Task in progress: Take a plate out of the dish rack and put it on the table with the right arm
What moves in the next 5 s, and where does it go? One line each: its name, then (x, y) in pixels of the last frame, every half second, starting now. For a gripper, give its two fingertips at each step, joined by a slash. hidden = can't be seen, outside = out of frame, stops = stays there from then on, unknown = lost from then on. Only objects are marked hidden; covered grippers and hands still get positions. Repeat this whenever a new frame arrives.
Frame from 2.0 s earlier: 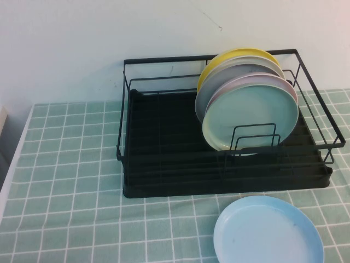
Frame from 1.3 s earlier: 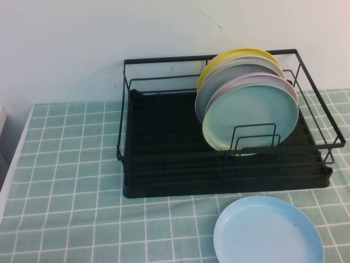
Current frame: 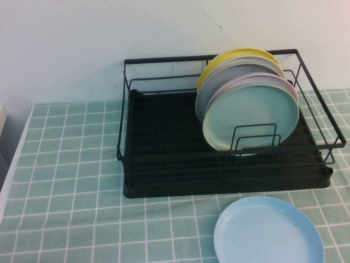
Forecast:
mint green plate: (250, 119) (250, 119) (250, 119) (250, 119) (250, 119) (250, 121) (243, 115) (240, 85) (256, 78) (273, 153) (276, 213)
robot's right gripper: outside outside outside (294, 80)/(309, 63) (269, 99)/(281, 76) (271, 114)/(280, 96) (271, 108)/(273, 101) (269, 65)/(273, 59) outside (321, 161)/(324, 156) (310, 220)/(314, 217)

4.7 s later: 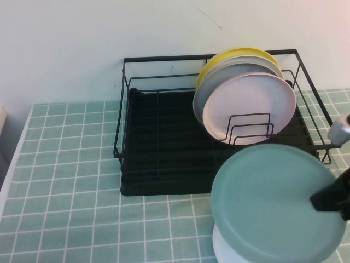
mint green plate: (279, 205) (275, 219) (270, 232) (267, 239) stops
robot's right gripper: (317, 196)/(321, 192) (306, 228)/(310, 225) (313, 227)/(327, 218) (317, 217)/(331, 208) outside outside outside outside outside outside outside

